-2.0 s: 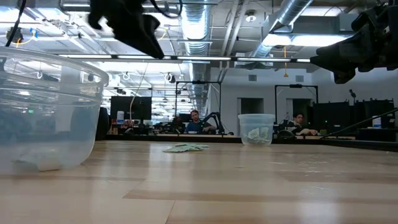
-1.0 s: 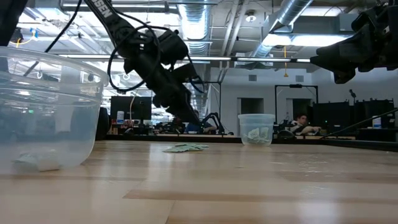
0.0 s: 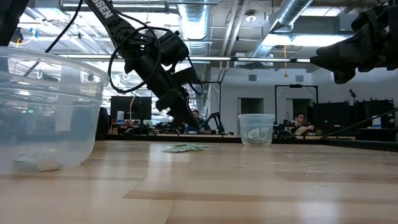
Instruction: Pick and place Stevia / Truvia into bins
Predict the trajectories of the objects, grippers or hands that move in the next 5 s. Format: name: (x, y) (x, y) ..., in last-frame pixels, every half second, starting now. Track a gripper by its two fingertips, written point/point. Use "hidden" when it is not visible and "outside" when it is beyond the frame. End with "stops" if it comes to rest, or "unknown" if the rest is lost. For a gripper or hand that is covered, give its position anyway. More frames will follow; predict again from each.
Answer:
green sweetener packet: (197, 147) (197, 147) (197, 147) (197, 146) (196, 136) (180, 79) (119, 4) (80, 6) (59, 6) (73, 47) (47, 156)
robot's left gripper: (198, 122)/(197, 124) (211, 109)/(210, 111) (203, 137)/(202, 141) (198, 141)/(198, 145) (198, 144)/(198, 144) (193, 74)/(193, 74) (125, 3)/(125, 3) outside outside (97, 16)/(87, 8) (132, 36)/(120, 28)

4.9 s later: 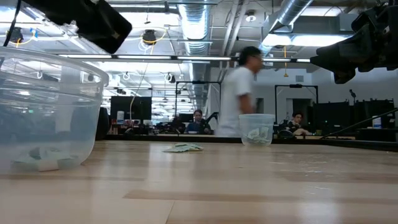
green sweetener packet: (187, 147) (187, 147) (187, 147) (187, 147) (188, 147) (193, 147) (198, 146) (200, 124) (160, 64) (88, 23) (61, 20)
green sweetener packet: (178, 149) (178, 149) (178, 149) (179, 149) (180, 148) (184, 148) (187, 149) stops
robot's left gripper: (112, 29)/(94, 17) (177, 67)/(178, 65) (197, 107)/(198, 107) (194, 128)/(195, 129) (189, 136)/(190, 137) (195, 146)/(196, 147) (198, 145)/(198, 145) (203, 123)/(203, 123) (161, 65)/(161, 65) (72, 5)/(72, 5) (50, 21)/(49, 21)

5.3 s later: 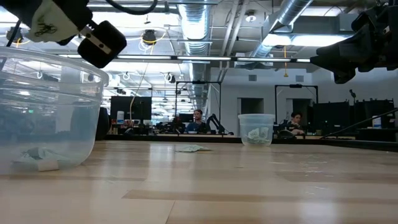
green sweetener packet: (51, 23) (44, 62) (37, 101) (30, 139) stops
robot's left gripper: (44, 28)/(43, 27) (63, 36)/(53, 28) (93, 37)/(75, 25) (168, 55)/(165, 54) (185, 90)/(182, 90) (202, 117)/(198, 118) (196, 127)/(192, 127) (195, 127)/(192, 128) (199, 125)/(193, 127) (199, 144)/(194, 144) (196, 146)/(190, 147)

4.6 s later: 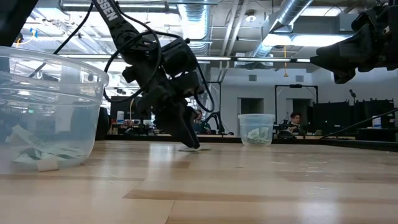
green sweetener packet: (189, 149) (188, 148) (188, 146) (187, 141) (159, 75) (108, 21) (67, 13) (51, 76) (36, 181) stops
robot's left gripper: (199, 144)/(193, 144) (196, 147)/(191, 147) (193, 148)/(193, 148) (194, 138)/(194, 139) (180, 90)/(179, 90) outside outside (65, 1)/outside (74, 10)/outside (122, 25)/(100, 14) (147, 47)/(132, 39)

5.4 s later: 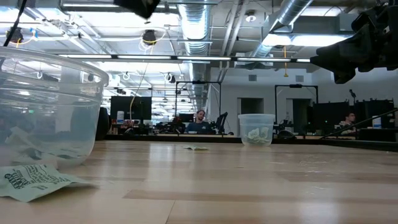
green sweetener packet: (36, 181) (36, 181) (36, 181) (36, 181) (36, 181) (36, 181) (35, 181) (32, 182) (28, 183) (35, 177) (40, 136)
robot's left gripper: (144, 10)/(127, 1) outside (143, 16)/outside (127, 70)/(86, 63) (112, 107)/(64, 111) (97, 115)/(25, 122) (75, 154)/outside (69, 166)/outside (65, 187)/outside (55, 192)/outside (32, 193)/outside

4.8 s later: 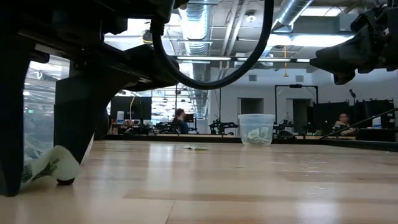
green sweetener packet: (47, 168) (29, 88) (50, 9) (66, 28) (101, 167) (108, 170) (106, 169) (102, 167) (98, 170) (93, 173) (89, 176)
robot's left gripper: (38, 198)/outside (24, 125)/(3, 124) (73, 23)/(70, 22) (89, 28)/(75, 25) (83, 54)/(60, 53) (123, 59)/(92, 52) (124, 133)/(93, 138) (125, 153)/(82, 162) (125, 155)/(70, 164) (96, 160)/(93, 160) (99, 159)/(94, 160)

